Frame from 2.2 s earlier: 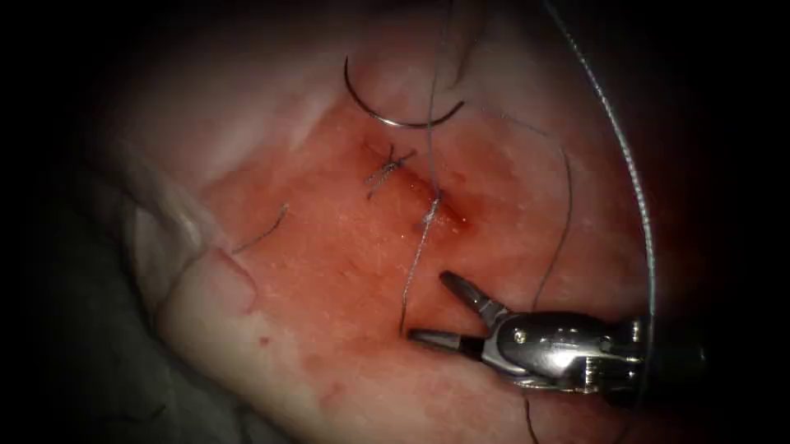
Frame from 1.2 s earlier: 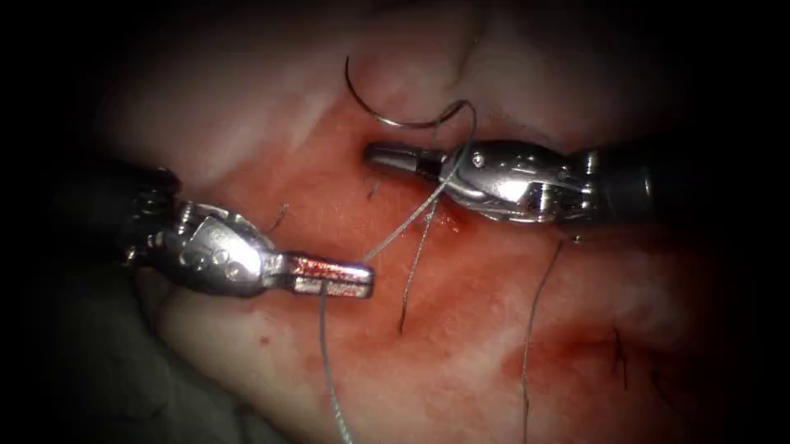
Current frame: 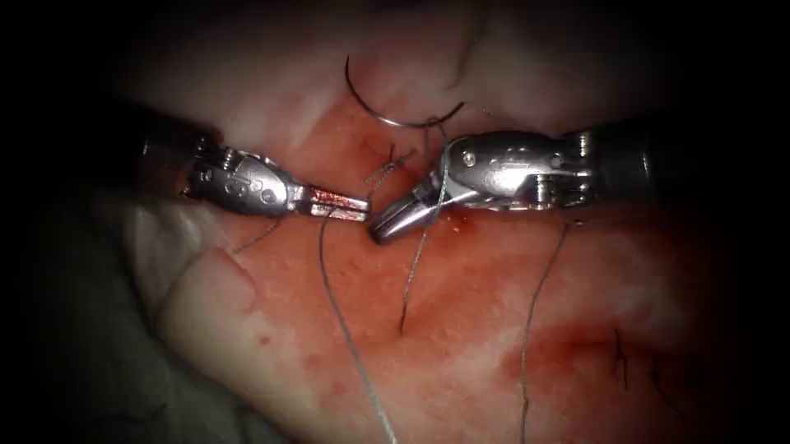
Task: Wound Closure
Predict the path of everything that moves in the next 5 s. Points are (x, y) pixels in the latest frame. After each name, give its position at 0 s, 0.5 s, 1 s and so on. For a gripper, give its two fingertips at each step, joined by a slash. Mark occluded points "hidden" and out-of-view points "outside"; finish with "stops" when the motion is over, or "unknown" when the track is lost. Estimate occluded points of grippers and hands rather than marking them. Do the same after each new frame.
gray suture thread: (438, 274) (445, 272) (451, 271) (441, 272) (416, 279) (404, 278) (408, 273) (409, 271) (409, 271) (416, 271) (427, 271)
left gripper: (369, 206)/(368, 217) (374, 205)/(372, 216) (376, 210)/(373, 222) (345, 291)/(342, 303) (263, 406)/(258, 414) (194, 440)/(189, 442) outside outside outside (221, 339)/(218, 357) (289, 230)/(286, 246)
right gripper: (372, 231)/(378, 239) (369, 279)/(397, 308) (372, 321)/(408, 356) (404, 285)/(411, 293) (438, 205)/(444, 213) (457, 172)/(462, 179) (468, 147)/(473, 154) (469, 135)/(472, 143) (509, 126)/(510, 151) (553, 110)/(550, 171) (404, 153)/(400, 218)

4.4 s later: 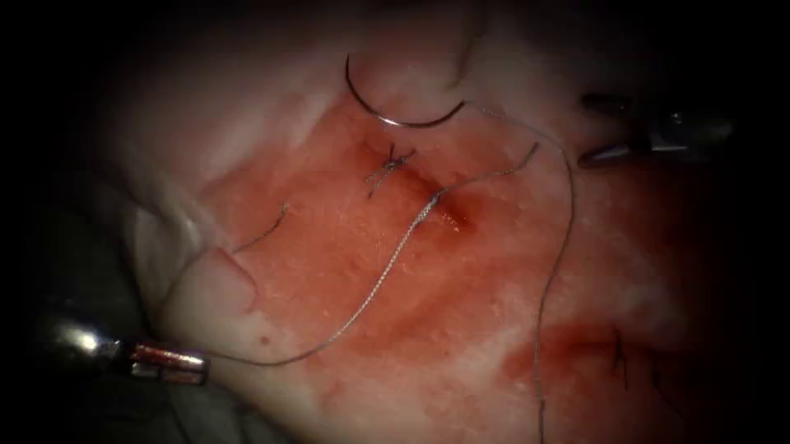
gray suture thread: (413, 271) (425, 271) (436, 271) (446, 265) (467, 265) (493, 266) (501, 269) (504, 269) (504, 269) (493, 269) (487, 269)
left gripper: (207, 361)/(205, 379) (275, 251)/(273, 268) (343, 142)/(341, 158) (360, 112)/(359, 127) (395, 141)/(394, 155) (438, 175)/(435, 188) (448, 202)/(446, 214) (454, 206)/(452, 217) (453, 209)/(450, 220) (444, 215)/(442, 226) (438, 218)/(436, 229)
right gripper: (583, 101)/(580, 162) (434, 144)/(430, 209) (285, 187)/(281, 256) (259, 227)/(260, 286) (315, 241)/(314, 278) (439, 191)/(428, 220) (488, 155)/(470, 176) (513, 180)/(489, 199) (514, 164)/(487, 173) (496, 167)/(472, 173) (485, 184)/(474, 188)

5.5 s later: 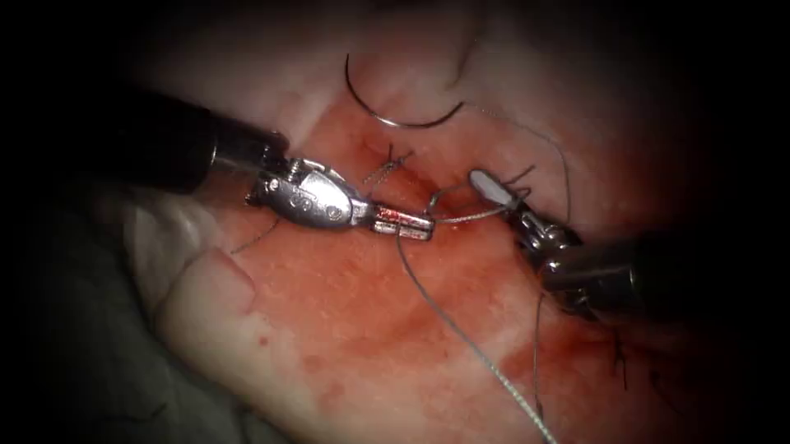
gray suture thread: (484, 269) (478, 269) (475, 269) (494, 261) (550, 223) (531, 200) (530, 184) (529, 179) (535, 179) (532, 180) (510, 186)
left gripper: (433, 224)/(431, 236) (419, 227)/(417, 238) (410, 227)/(407, 238) (412, 138)/(410, 150) (458, 23)/(456, 30) outside outside outside outside outside outside
right gripper: (476, 171)/(470, 176) (465, 164)/(459, 170) (470, 185)/(464, 191) (447, 181)/(438, 189) (409, 214)/(404, 223) (396, 231)/(392, 239) (381, 240)/(379, 248) (371, 233)/(369, 242) (377, 239)/(374, 248) (385, 241)/(379, 261) (421, 227)/(402, 293)

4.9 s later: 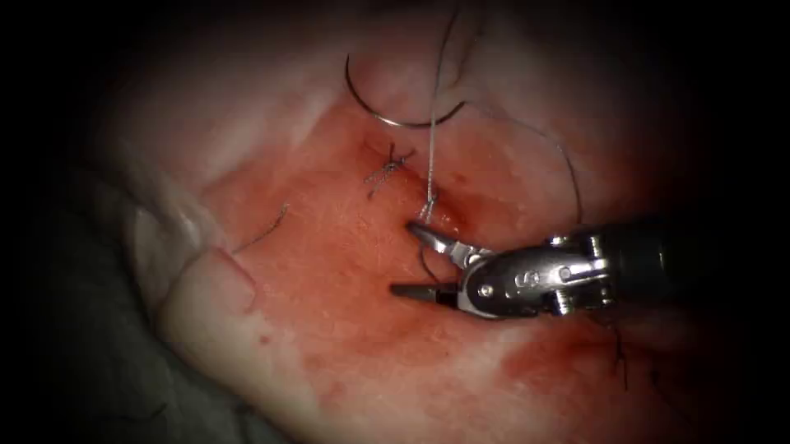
gray suture thread: (512, 185) (500, 191) (506, 197) (510, 193) (517, 192) (521, 195) (521, 195) (524, 197) (529, 201) (549, 200) (565, 203)
right gripper: (409, 226)/(391, 290) (473, 232)/(444, 306) (449, 162)/(412, 218) (433, 137)/(393, 186) (403, 127)/(368, 177) (386, 131)/(352, 182) (384, 133)/(355, 178) (386, 158)/(377, 171) (423, 141)/(404, 179) (504, 132)/(478, 184) (589, 151)/(565, 202)

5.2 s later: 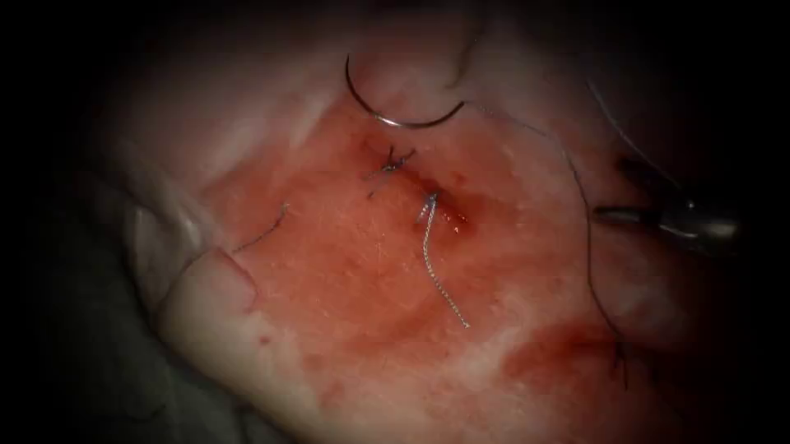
gray suture thread: (568, 207) (494, 216) (444, 250) (420, 266) (396, 222) stops
left gripper: outside outside outside (456, 244)/(431, 330) (458, 273)/(438, 325) (474, 287)/(460, 322) (463, 300)/(452, 326) (447, 271)/(439, 289) (432, 241)/(427, 253) stops
right gripper: (618, 163)/(594, 213) (570, 163)/(544, 215) (549, 162)/(522, 216) (532, 167)/(504, 224) (530, 188)/(502, 251) (535, 196)/(508, 258) (528, 197)/(502, 258) (490, 199)/(467, 260) (452, 201)/(433, 262) (422, 183)/(409, 245) (396, 168)/(385, 229)

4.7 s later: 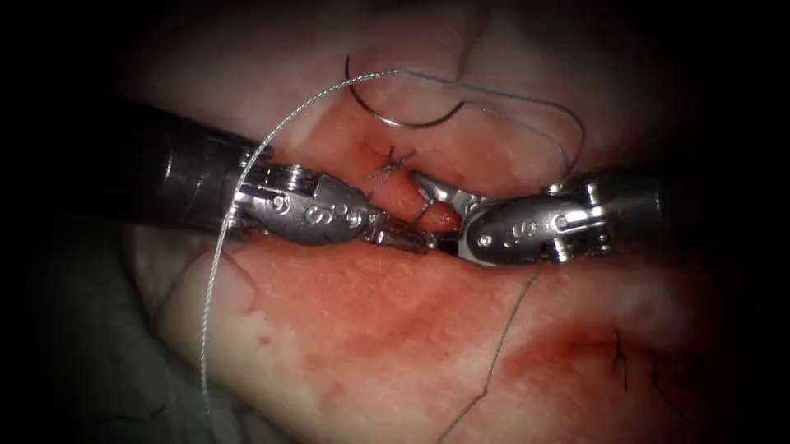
gray suture thread: (395, 220) (397, 222) (399, 223) (392, 221) (385, 219) (383, 219) (382, 220) (381, 221) (368, 220) (354, 232) (355, 232)
left gripper: (432, 239)/(428, 249) (433, 243)/(430, 253) (433, 245)/(430, 255) (412, 239)/(408, 250) (391, 233)/(387, 245) (389, 236)/(385, 248) (393, 242)/(389, 254) (396, 248)/(393, 259) (346, 217)/(342, 228) (273, 136)/(270, 146) (225, 117)/(221, 137)
right gripper: (411, 175)/(397, 237) (386, 164)/(377, 224) (369, 166)/(367, 227) (389, 183)/(382, 244) (409, 199)/(397, 262) (397, 202)/(387, 249) (376, 201)/(371, 229) (355, 200)/(355, 208) (469, 158)/(447, 221) (490, 160)/(468, 223) (492, 163)/(469, 225)

